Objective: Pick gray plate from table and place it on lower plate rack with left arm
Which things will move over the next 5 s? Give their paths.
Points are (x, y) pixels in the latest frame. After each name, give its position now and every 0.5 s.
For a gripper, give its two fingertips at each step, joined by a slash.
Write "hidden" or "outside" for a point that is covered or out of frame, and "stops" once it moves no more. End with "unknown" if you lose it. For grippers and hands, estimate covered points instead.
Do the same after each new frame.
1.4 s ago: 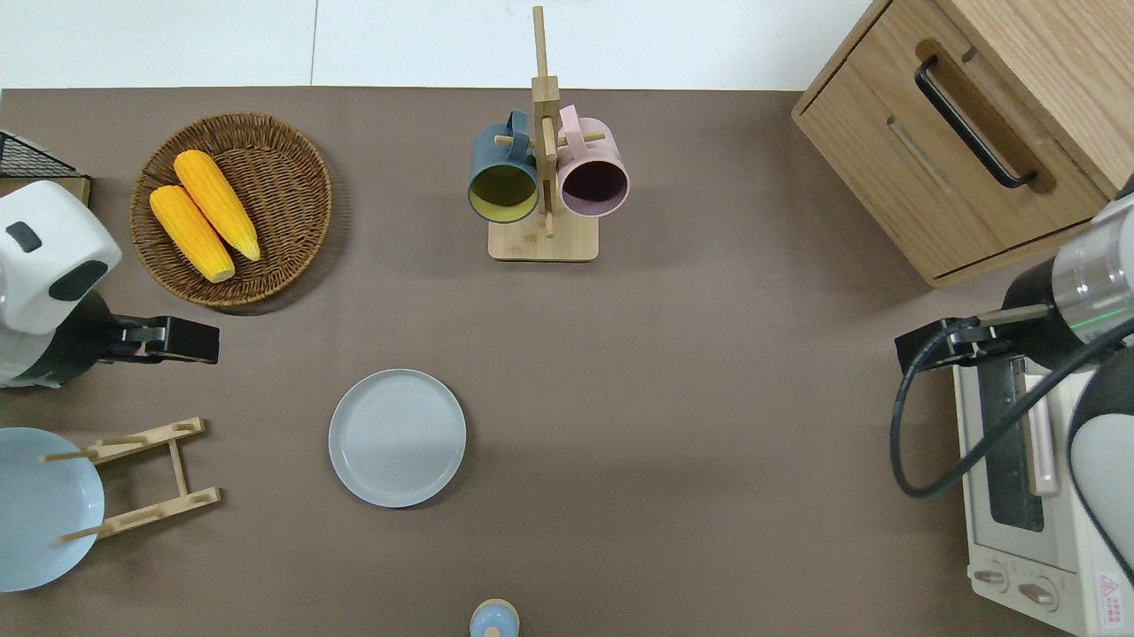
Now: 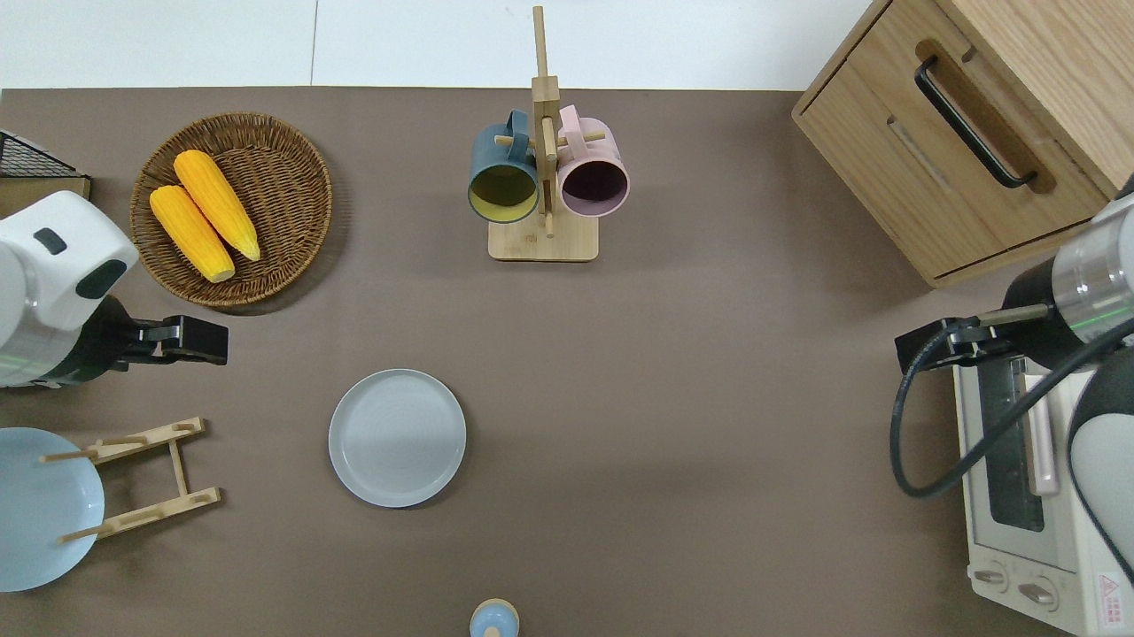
gray plate: (397, 437) (397, 437) (397, 437) (397, 437) (397, 437) (402, 435) (411, 431) (413, 430) (412, 425) (387, 420) (322, 428)
left gripper: (227, 343)/(220, 347) (281, 378)/(276, 383) (331, 410)/(327, 415) (356, 419)/(351, 424) (380, 429)/(374, 432) (386, 434)/(379, 439) (377, 434)/(370, 442) (376, 434)/(370, 441) (370, 424)/(364, 433) (338, 408)/(331, 421) (273, 406)/(267, 420)

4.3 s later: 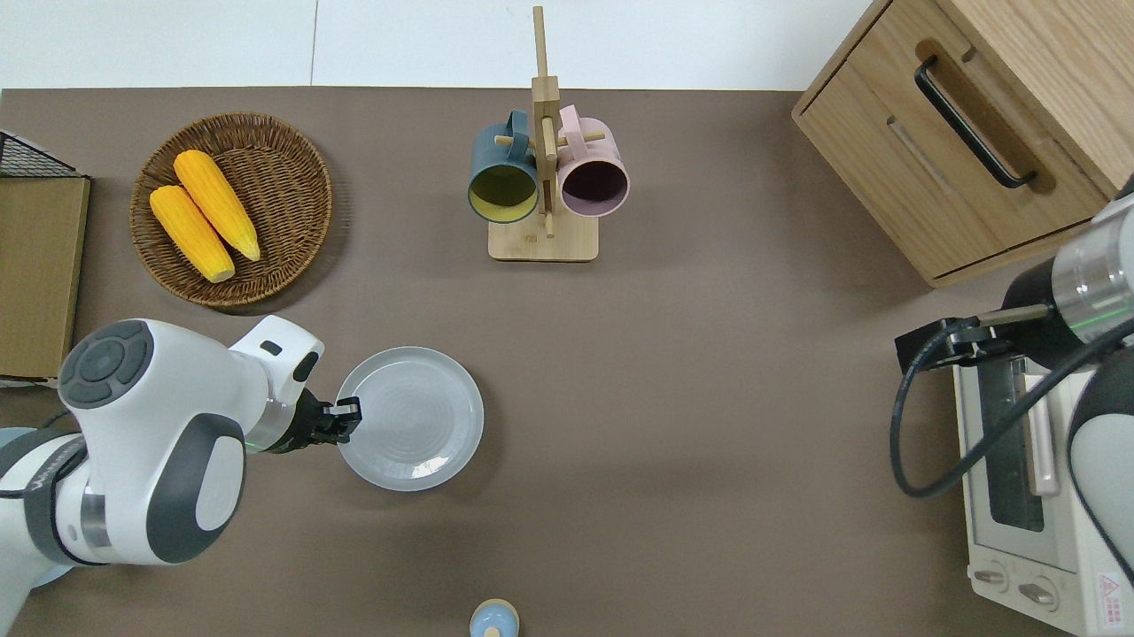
gray plate: (409, 418) (344, 426) (278, 434) (180, 452) (102, 461) (56, 467) (52, 471) (79, 472) (106, 473) (124, 478) (131, 480)
left gripper: (360, 409)/(353, 421) (295, 407)/(289, 420) (230, 405)/(225, 419) (158, 421)/(155, 432) (93, 428)/(92, 440) (52, 434)/(53, 446) (50, 436)/(51, 449) (77, 435)/(78, 447) (104, 434)/(103, 446) (122, 432)/(117, 443) (135, 419)/(122, 431)

